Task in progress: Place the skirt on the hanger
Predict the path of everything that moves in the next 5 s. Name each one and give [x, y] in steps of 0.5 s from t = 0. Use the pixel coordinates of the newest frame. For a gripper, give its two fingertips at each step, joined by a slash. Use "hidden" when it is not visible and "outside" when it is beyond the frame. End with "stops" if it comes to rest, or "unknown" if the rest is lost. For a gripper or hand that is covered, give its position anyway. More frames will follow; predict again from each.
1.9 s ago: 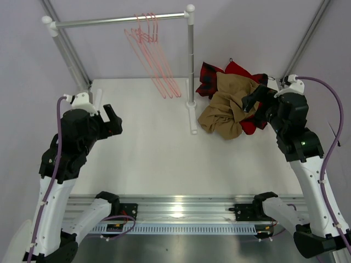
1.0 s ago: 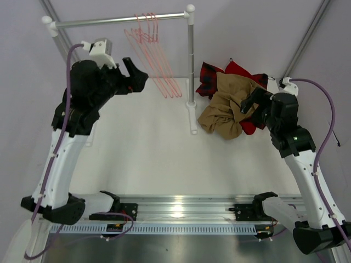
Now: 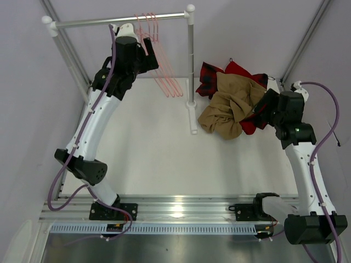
brown skirt: [229, 106] [229, 106] [229, 106] [234, 101] [214, 119] [200, 153] [190, 166] [186, 165] stops
robot's left gripper: [135, 63]/[155, 58] [128, 70]/[150, 68] [113, 102]/[135, 104] [134, 118]/[152, 125] [144, 112]/[158, 125] [130, 113]/[148, 123] [108, 135]/[129, 133] [122, 138]/[141, 137] [155, 141]/[172, 144] [161, 154]/[168, 156] [156, 156]/[156, 156]
robot's right gripper: [256, 106]/[273, 118] [242, 107]/[257, 117] [243, 104]/[243, 104] [235, 57]/[235, 57] [207, 59]/[207, 59] [195, 138]/[195, 138] [138, 157]/[142, 155] [170, 163]/[187, 156] [199, 134]/[216, 138] [197, 131]/[209, 133] [204, 131]/[204, 131]

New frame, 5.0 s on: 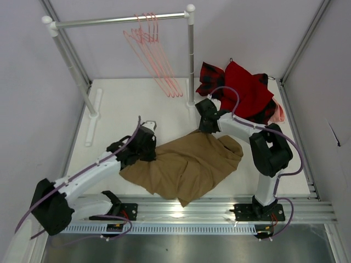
brown skirt: [184, 165] [177, 134] [168, 143] [169, 150] [170, 152] [171, 152] [171, 152] [171, 152] [171, 152] [168, 155] [157, 153]
robot's left gripper: [154, 155]/[154, 155] [130, 115]/[130, 115] [127, 136]/[146, 137] [165, 144]/[182, 149] [176, 129]/[193, 131] [177, 132]/[183, 132] [173, 136]/[173, 136] [173, 132]/[186, 133] [178, 131]/[189, 132] [166, 138]/[166, 138] [150, 160]/[150, 160]
robot's right gripper: [205, 130]/[205, 130] [218, 100]/[218, 100] [208, 149]/[208, 149] [219, 159]/[219, 159] [224, 165]/[224, 165] [226, 164]/[226, 164] [226, 163]/[226, 163] [224, 163]/[224, 163] [225, 162]/[225, 162] [224, 161]/[224, 161] [213, 159]/[213, 159]

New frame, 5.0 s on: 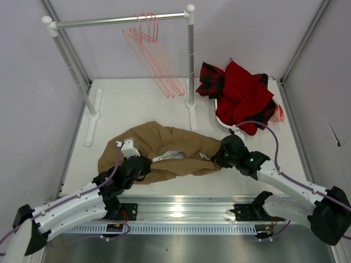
robot's left gripper: [150, 160]/[150, 160] [150, 160]/[150, 160] [152, 151]/[152, 151] [148, 152]/[151, 152] [144, 144]/[160, 145] [147, 155]/[155, 155] [146, 159]/[147, 159] [152, 148]/[152, 148] [147, 147]/[147, 147] [148, 157]/[148, 157] [149, 157]/[149, 157]
robot's right gripper: [213, 159]/[213, 159] [191, 144]/[207, 142] [171, 163]/[186, 154] [165, 167]/[165, 167] [168, 170]/[168, 170] [171, 171]/[173, 170] [173, 167]/[183, 162] [166, 179]/[169, 177] [162, 174]/[169, 169] [184, 164]/[195, 161] [189, 174]/[198, 172]

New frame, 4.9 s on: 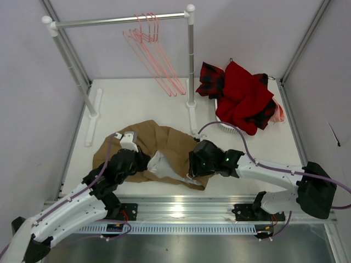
robot's left gripper: [149, 157]/[149, 157] [148, 158]/[148, 158] [148, 157]/[148, 157] [149, 157]/[149, 157] [149, 157]/[149, 157] [149, 157]/[149, 157] [148, 157]/[148, 157] [147, 157]/[147, 157] [145, 159]/[145, 159] [140, 154]/[152, 154] [145, 141]/[160, 142]
robot's right gripper: [189, 173]/[199, 171] [185, 171]/[194, 170] [185, 166]/[195, 169] [186, 165]/[196, 170] [189, 165]/[196, 171] [185, 167]/[193, 173] [183, 170]/[190, 176] [186, 173]/[186, 173] [187, 163]/[187, 163] [192, 158]/[192, 158] [186, 150]/[186, 150]

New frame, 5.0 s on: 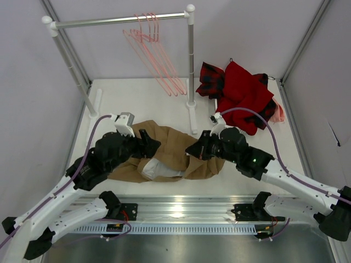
pink hanger: [146, 58] [146, 58] [146, 58] [146, 58] [146, 58] [143, 58] [141, 58] [134, 58] [122, 66] [110, 100] [108, 137]
robot's left gripper: [145, 141]/[160, 142] [147, 134]/[164, 135] [141, 79]/[159, 72] [135, 69]/[152, 63] [137, 66]/[152, 59] [139, 66]/[149, 62] [136, 72]/[143, 70] [134, 71]/[134, 71] [126, 67]/[126, 67] [109, 118]/[109, 118] [99, 154]/[99, 154]
robot's right gripper: [186, 150]/[186, 150] [188, 151]/[188, 151] [197, 149]/[197, 149] [198, 148]/[198, 148] [199, 147]/[199, 147] [199, 147]/[199, 147] [199, 146]/[199, 146] [198, 146]/[198, 146] [195, 141]/[195, 141] [191, 141]/[191, 141] [188, 141]/[188, 141]

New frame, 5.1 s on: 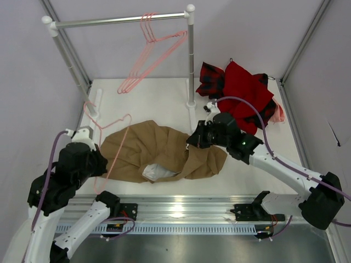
brown skirt: [157, 153] [158, 153] [161, 153] [162, 153] [162, 153] [163, 152] stops
pink hanger: [108, 144] [139, 154] [162, 153] [169, 151] [171, 149] [169, 141] [167, 133] [170, 130] [176, 128] [182, 128] [186, 129]
robot's left gripper: [106, 160]/[106, 160] [129, 169]/[129, 169] [147, 164]/[147, 164] [154, 161]/[154, 161] [157, 159]/[157, 159] [158, 153]/[158, 153] [155, 146]/[155, 146] [158, 143]/[158, 143] [166, 140]/[166, 140] [172, 141]/[172, 141] [174, 141]/[174, 141]
robot's right gripper: [187, 140]/[187, 140] [194, 136]/[194, 136] [218, 139]/[218, 139] [216, 140]/[216, 140] [211, 137]/[211, 137] [207, 134]/[207, 134] [205, 127]/[217, 127] [191, 123]/[202, 122] [176, 129]/[186, 129] [173, 120]/[183, 121] [168, 127]/[173, 128]

